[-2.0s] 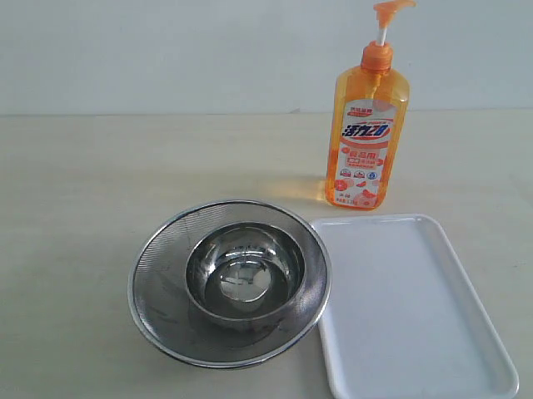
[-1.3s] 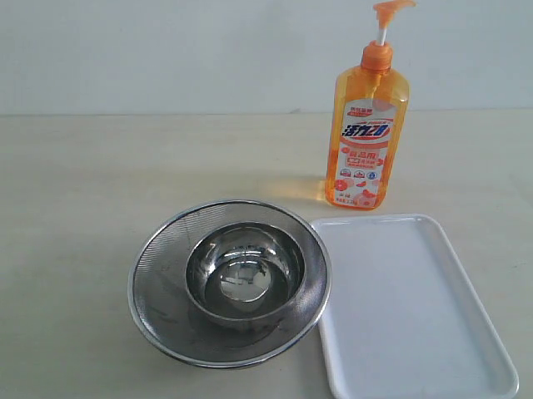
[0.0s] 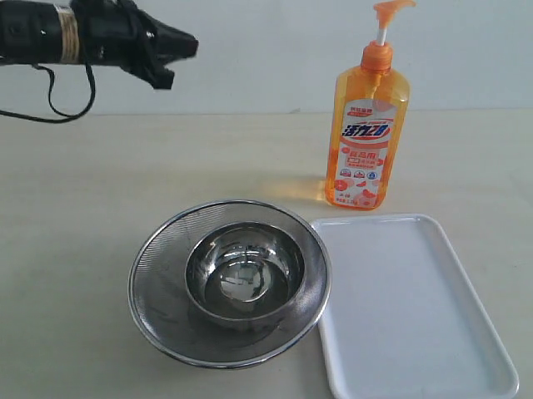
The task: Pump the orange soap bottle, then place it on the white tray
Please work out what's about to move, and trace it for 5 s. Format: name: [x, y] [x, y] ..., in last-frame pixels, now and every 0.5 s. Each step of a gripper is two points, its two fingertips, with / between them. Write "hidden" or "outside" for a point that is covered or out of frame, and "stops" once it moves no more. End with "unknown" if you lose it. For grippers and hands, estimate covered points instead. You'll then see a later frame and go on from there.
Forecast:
orange soap pump bottle: [367, 126] [367, 126] [367, 126] [367, 126] [367, 126] [367, 126] [367, 126] [371, 127] [375, 127] stops
robot's left gripper: [195, 42]/[197, 44] [262, 136]/[263, 138] [295, 95]/[296, 97] [304, 93]/[305, 96] [299, 83]/[312, 108] [299, 78]/[311, 111] [300, 92]/[308, 129] [320, 103]/[326, 141] [342, 88]/[365, 125] [358, 92]/[392, 124] [373, 102]/[394, 125]

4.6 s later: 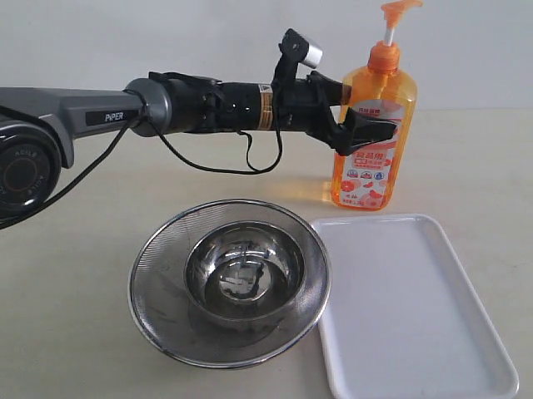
orange soap pump bottle: [375, 127] [379, 130] [382, 132] [383, 134] [384, 119] [385, 68] [379, 41] [348, 19] [162, 14] [51, 49] [53, 96]
robot's left gripper: [363, 96]/[396, 128] [374, 103]/[395, 125] [374, 103]/[396, 126] [379, 105]/[398, 129] [379, 104]/[398, 129] outside/[414, 30] outside/[405, 10] outside outside outside/[43, 125] outside/[65, 169]

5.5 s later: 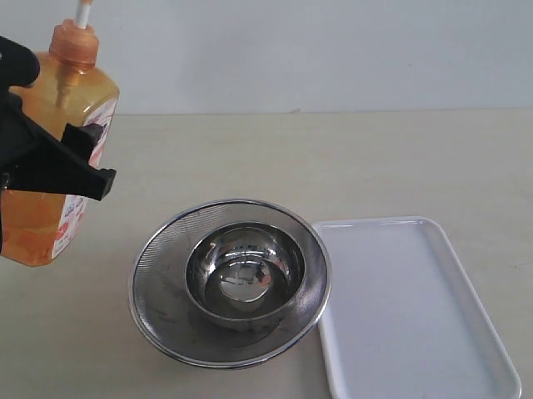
orange soap pump bottle: [55, 143] [80, 198] [99, 180] [80, 175] [114, 160] [137, 159] [127, 161] [136, 170] [132, 174] [139, 173] [146, 173]
robot's left gripper: [21, 102]/[91, 131] [64, 152]/[122, 182] [84, 149]/[140, 179] [67, 136]/[121, 162] [105, 121]/[150, 149] [130, 123]/[172, 149] [120, 126]/[163, 153] [129, 135]/[170, 162] [123, 136]/[166, 163] [138, 136]/[174, 173] [149, 134]/[183, 172]
robot's right gripper: outside outside outside outside outside outside outside [399, 25]/[399, 25] outside [201, 11]/[201, 11] [194, 7]/[194, 7]

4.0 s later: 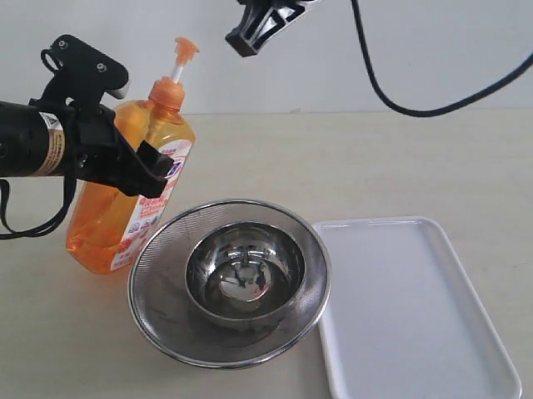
orange soap pump bottle: [132, 174] [139, 173] [146, 173] [152, 172] [151, 172] [150, 171] [150, 170] [151, 169] [160, 152] [165, 127] [167, 135]
robot's left gripper: [123, 136]/[166, 163] [138, 136]/[174, 173] [149, 134]/[183, 172] [151, 135]/[184, 173] [153, 136]/[186, 174] [150, 134]/[183, 173] [150, 133]/[182, 172] [149, 133]/[182, 172] [146, 126]/[178, 167] [157, 67]/[192, 99] [147, 119]/[178, 157]
robot's right gripper: outside [201, 11]/[201, 11] [194, 7]/[194, 7] [217, 32]/[217, 32] [219, 49]/[219, 49] [232, 65]/[232, 65] [239, 72]/[239, 72] [254, 87]/[254, 87] [285, 33]/[285, 33] [286, 27]/[286, 27] [278, 17]/[278, 17]

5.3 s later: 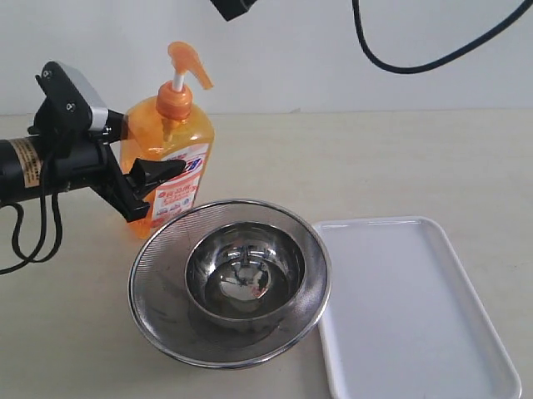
orange soap pump bottle: [168, 153] [176, 155] [177, 156] [178, 156] [178, 157] [177, 157] [177, 158] [175, 158] [174, 158] [176, 160] [179, 160]
robot's left gripper: [152, 126]/[181, 163] [161, 128]/[189, 166] [161, 128]/[190, 166] [165, 128]/[192, 167] [164, 128]/[192, 168] [164, 129]/[192, 167] [164, 129]/[192, 168] [162, 130]/[190, 168] [161, 129]/[189, 168] [163, 131]/[190, 171] [167, 133]/[193, 173]
robot's right gripper: outside outside [170, 7]/[170, 7] [177, 35]/[177, 35] [188, 44]/[188, 44] [187, 49]/[187, 49] [186, 60]/[186, 60] [183, 70]/[183, 70] [183, 72]/[183, 72] [183, 74]/[183, 74] [194, 57]/[194, 57]

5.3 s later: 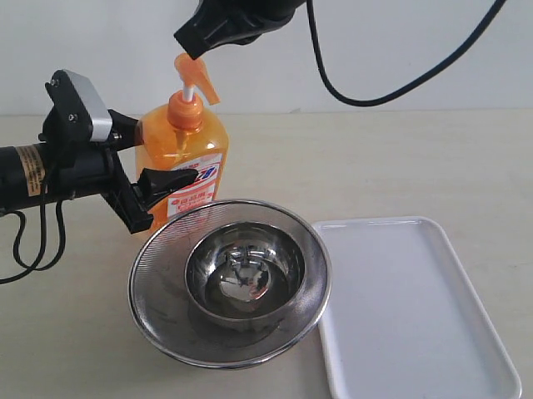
orange soap pump bottle: [182, 160] [183, 163] [183, 164] [182, 164] [181, 164] [180, 164] [182, 164] [184, 163] [171, 142] [228, 121] [415, 146]
robot's left gripper: [168, 133]/[193, 173] [170, 136]/[194, 178] [171, 136]/[195, 179] [169, 136]/[193, 179] [169, 135]/[193, 178] [169, 136]/[193, 178] [169, 135]/[193, 178] [171, 136]/[195, 179] [170, 135]/[194, 177] outside/[178, 2] [406, 87]/[456, 135]
robot's right gripper: [194, 37]/[194, 37] [194, 35]/[194, 35] [194, 64]/[194, 64] [184, 78]/[184, 78] [183, 79]/[183, 79] [183, 80]/[183, 80] [194, 49]/[194, 49] outside outside outside outside

